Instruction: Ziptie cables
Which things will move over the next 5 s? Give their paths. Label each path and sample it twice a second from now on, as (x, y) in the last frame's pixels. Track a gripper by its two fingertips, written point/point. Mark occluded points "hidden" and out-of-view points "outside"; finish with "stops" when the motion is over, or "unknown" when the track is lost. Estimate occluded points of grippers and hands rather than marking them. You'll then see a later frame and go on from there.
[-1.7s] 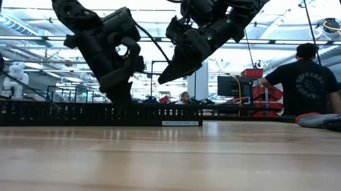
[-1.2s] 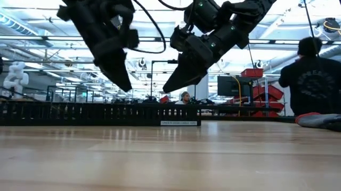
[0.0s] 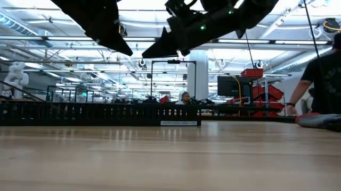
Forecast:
white zip tie: hidden (135, 77) (136, 80) hidden (136, 77) hidden hidden hidden (109, 82) (111, 85) (113, 88)
robot's left gripper: (126, 44)/(131, 48) (118, 67)/(126, 73) (127, 67)/(134, 73) (122, 77)/(129, 82) (128, 69)/(136, 70) (112, 94)/(115, 99) (115, 75)/(117, 73) (122, 68)/(121, 58) (124, 99)/(121, 97) (124, 98)/(124, 99) (125, 99)/(126, 100)
robot's right gripper: (142, 54)/(145, 55) (153, 71)/(155, 71) (146, 52)/(150, 53) (148, 53)/(152, 55) (155, 64)/(159, 68) (149, 65)/(152, 68) (157, 78)/(159, 80) (155, 85)/(156, 87) (149, 93)/(149, 94) (145, 94)/(145, 96) (144, 93)/(145, 94)

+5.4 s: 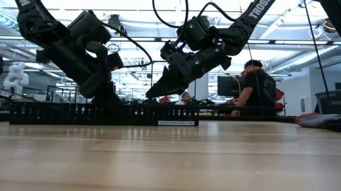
white zip tie: (115, 90) (114, 91) (114, 92) (114, 93) (109, 94) (105, 95) (101, 96) (102, 95) (103, 94) (110, 85) (108, 87)
robot's left gripper: (126, 107)/(127, 108) (126, 108)/(127, 109) (125, 111)/(126, 113) (124, 111)/(125, 113) (118, 106)/(117, 109) (107, 112)/(107, 115) (110, 111)/(109, 113) (110, 110)/(110, 112) (111, 110)/(110, 112) (123, 98)/(123, 99) (117, 104)/(117, 105)
robot's right gripper: (146, 94)/(146, 95) (144, 102)/(145, 103) (140, 103)/(140, 103) (129, 107)/(129, 107) (130, 109)/(130, 109) (130, 109)/(130, 109) (129, 108)/(129, 108) (130, 108)/(130, 108) (127, 106)/(127, 106) stops

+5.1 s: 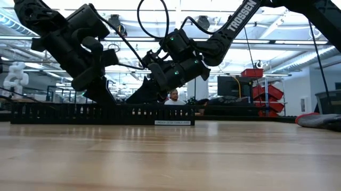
white zip tie: (108, 88) (108, 88) (105, 86) (102, 83) (101, 88) (104, 91) (107, 92) (107, 93) stops
robot's left gripper: (116, 104)/(116, 106) (117, 104)/(116, 106) (116, 104)/(115, 105) (110, 100)/(108, 102) (109, 105)/(107, 107) (111, 113)/(110, 115) (114, 113)/(113, 115) (114, 112)/(113, 115) (114, 112)/(113, 115) (116, 109)/(115, 111) (117, 108)/(116, 110)
robot's right gripper: (127, 106)/(127, 106) (123, 105)/(123, 105) (122, 106)/(122, 106) (123, 106)/(123, 106) (123, 106)/(123, 106) (122, 106)/(122, 106) (119, 102)/(119, 102) (134, 94)/(134, 94) (128, 104)/(128, 104) (128, 106)/(128, 106) (128, 107)/(128, 107)

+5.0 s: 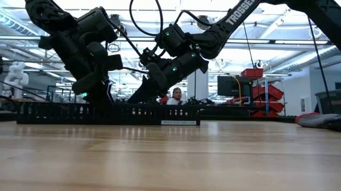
white zip tie: (109, 93) (108, 93) (95, 94) (94, 93) (89, 85) (87, 83) (89, 88) (91, 94) (91, 94) (91, 94) (90, 90)
robot's left gripper: (117, 108)/(116, 110) (114, 111)/(113, 111) (101, 111)/(98, 113) (106, 112)/(102, 114) (105, 100)/(102, 100) (107, 100)/(103, 99) (110, 104)/(106, 103) (110, 111)/(106, 112) (110, 111)/(107, 111) (110, 110)/(108, 110) (111, 110)/(106, 108)
robot's right gripper: (128, 107)/(128, 107) (129, 108)/(129, 108) (130, 109)/(130, 109) (130, 110)/(130, 110) (131, 111)/(131, 111) (131, 111)/(131, 111) (131, 111)/(131, 111) (131, 111)/(131, 111) (129, 109)/(129, 109) (116, 111)/(116, 111) (117, 112)/(117, 112)

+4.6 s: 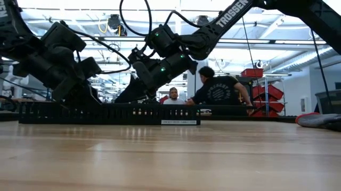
white zip tie: (91, 94) (90, 89) (83, 88) (80, 88) (79, 87) (81, 86) (82, 90) (83, 91) (82, 91) (81, 91) (78, 91)
robot's left gripper: (110, 110)/(108, 110) (111, 110)/(106, 107) (100, 110)/(96, 108) (95, 110)/(91, 108) (98, 108)/(94, 105) (100, 105)/(97, 101) (102, 110)/(98, 108) (102, 111)/(99, 110) (102, 111)/(99, 109) (98, 116)/(93, 111) (95, 112)/(89, 107)
robot's right gripper: (116, 111)/(116, 111) (117, 112)/(117, 112) (118, 113)/(118, 113) (118, 113)/(118, 113) (118, 113)/(118, 113) (118, 113)/(118, 113) (118, 113)/(118, 113) (116, 112)/(116, 112) (106, 112)/(106, 112) stops

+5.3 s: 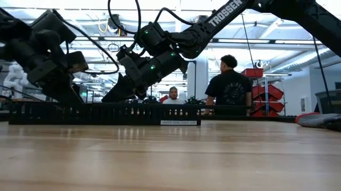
black slotted cable tray: (105, 114) (106, 114) (106, 114) (106, 114) (103, 114) (105, 114) (106, 114) (106, 114) (106, 114) (108, 114) (118, 115)
white zip tie: (73, 89) (72, 89) (72, 89) (72, 89) (74, 88) (80, 73) (84, 64) hidden hidden hidden hidden
robot's left gripper: (87, 110)/(82, 106) (92, 107)/(87, 105) (91, 108)/(86, 106) (91, 108)/(87, 105) (89, 107)/(84, 105) (96, 93)/(91, 90) (88, 66)/(86, 63) (46, 78)/(49, 74) (24, 73)/(32, 70) (34, 98)/(46, 98) (78, 120)/(89, 120)
robot's right gripper: (107, 114)/(107, 114) (107, 114)/(107, 114) (105, 113)/(105, 113) (101, 109)/(101, 109) (102, 110)/(102, 110) (107, 88)/(108, 90) (140, 69)/(141, 70) (181, 82)/(182, 81) (196, 93)/(197, 93) (193, 87)/(193, 86) (196, 92)/(196, 91)

